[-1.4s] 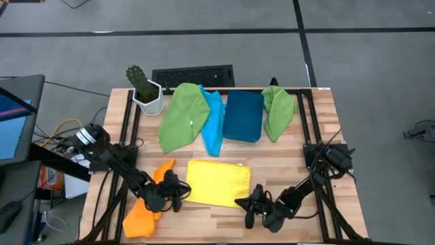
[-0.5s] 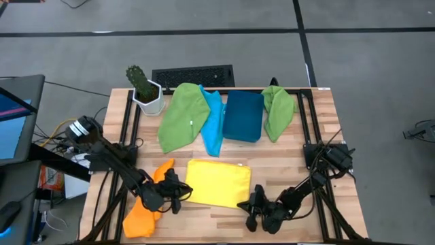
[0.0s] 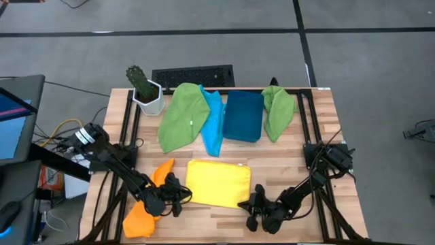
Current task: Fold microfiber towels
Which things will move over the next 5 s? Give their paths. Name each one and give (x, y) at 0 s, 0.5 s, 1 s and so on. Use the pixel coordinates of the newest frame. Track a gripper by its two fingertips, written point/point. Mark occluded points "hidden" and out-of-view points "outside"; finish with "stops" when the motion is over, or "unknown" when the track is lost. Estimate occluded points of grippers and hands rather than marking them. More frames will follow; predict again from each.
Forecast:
robot's left gripper: (192, 193)/(192, 193) (192, 197)/(192, 197) (191, 196)/(191, 196) (192, 195)/(192, 195) (196, 193)/(196, 193) (197, 198)/(197, 198) (200, 202)/(200, 202) stops
robot's right gripper: (240, 203)/(240, 202) (240, 203)/(240, 202) (231, 200)/(231, 200) (216, 199)/(216, 198) (218, 201)/(218, 200) (217, 200)/(217, 199) (216, 202)/(216, 201) (222, 203)/(222, 203) (228, 205)/(228, 204) (239, 209)/(239, 209) (246, 202)/(246, 201)

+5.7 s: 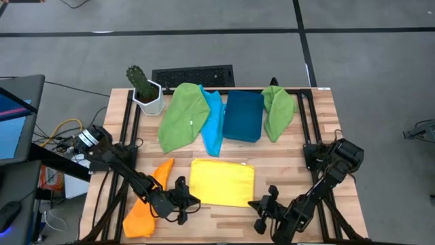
yellow microfiber towel: (222, 183) (222, 183) (222, 183) (222, 182) (222, 182) (221, 182) (220, 183) (217, 183) (215, 182) (212, 181) (211, 180)
robot's left gripper: (201, 201)/(201, 201) (222, 206)/(222, 206) (227, 206)/(227, 206) (232, 207)/(232, 207) (230, 204)/(230, 204) (229, 204)/(229, 204) (225, 209)/(225, 209) (215, 201)/(215, 201) (212, 197)/(212, 197) (212, 196)/(212, 196) (204, 191)/(204, 191)
robot's right gripper: (248, 203)/(248, 202) (246, 208)/(249, 201) (249, 209)/(252, 202) (250, 209)/(252, 203) (249, 207)/(251, 201) (245, 209)/(245, 208) (230, 204)/(231, 202) (229, 208)/(229, 208) (217, 204)/(217, 203) (213, 201)/(213, 200) (213, 201)/(213, 200)

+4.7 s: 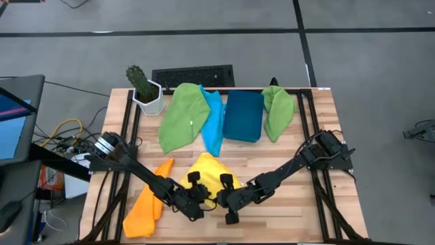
robot's left gripper: (211, 193)/(211, 193) (196, 194)/(196, 194) (194, 188)/(194, 188) (197, 183)/(197, 183) (198, 182)/(198, 182) (199, 179)/(199, 179) (192, 179)/(192, 179) (198, 178)/(198, 178) (199, 174)/(199, 174) (201, 169)/(201, 169) (192, 185)/(192, 185)
robot's right gripper: (213, 201)/(213, 200) (213, 200)/(213, 199) (209, 199)/(209, 198) (204, 205)/(204, 204) (201, 201)/(201, 200) (200, 199)/(200, 198) (200, 199)/(200, 198) (199, 198)/(199, 197) (197, 192)/(197, 190) (199, 191)/(199, 189) (198, 188)/(198, 186)

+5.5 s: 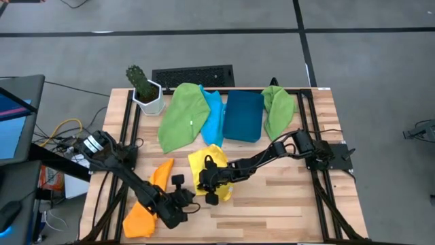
robot's right gripper: (198, 188)/(198, 186) (198, 188)/(198, 185) (198, 187)/(198, 185) (202, 172)/(203, 165) (232, 197)/(229, 188) (228, 201)/(224, 191) (227, 194)/(227, 193) (228, 186)/(228, 185) (228, 180)/(228, 178) (226, 175)/(227, 170) (219, 179)/(221, 170)

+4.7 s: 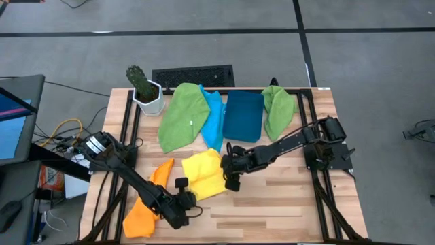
yellow microfiber towel: (205, 174) (205, 175) (207, 177) (213, 184) (217, 186) stops
robot's left gripper: (196, 200)/(196, 200) (188, 177)/(188, 177) (190, 177)/(190, 177) (204, 197)/(204, 197) (217, 205)/(217, 205) (204, 187)/(204, 187) (200, 191)/(200, 191) (202, 194)/(202, 194) (203, 194)/(203, 194) (204, 194)/(204, 194) (206, 191)/(206, 191)
robot's right gripper: (225, 175)/(227, 167) (216, 185)/(217, 176) (217, 198)/(218, 190) (225, 206)/(226, 201) (231, 215)/(232, 208) (215, 210)/(218, 204) (212, 210)/(215, 205) (219, 205)/(222, 203) (222, 208)/(222, 207) (219, 210)/(219, 209) (223, 210)/(223, 209)

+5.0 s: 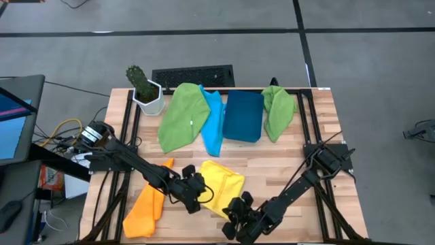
robot's left gripper: (206, 191)/(206, 191) (217, 207)/(217, 207) (217, 208)/(217, 208) (218, 209)/(218, 209) (212, 208)/(212, 208) (208, 207)/(208, 207) (207, 207)/(207, 207) (209, 207)/(209, 207) (212, 214)/(212, 214) (210, 214)/(210, 214) (214, 209)/(214, 209)
robot's right gripper: (223, 210)/(223, 209) (232, 204)/(233, 203) (227, 203)/(228, 202) (224, 201)/(224, 201) (224, 202)/(224, 202) (223, 198)/(223, 198) (223, 179)/(224, 179) (222, 180)/(223, 179) (223, 187)/(224, 187) (227, 191)/(227, 190) (224, 183)/(225, 182)

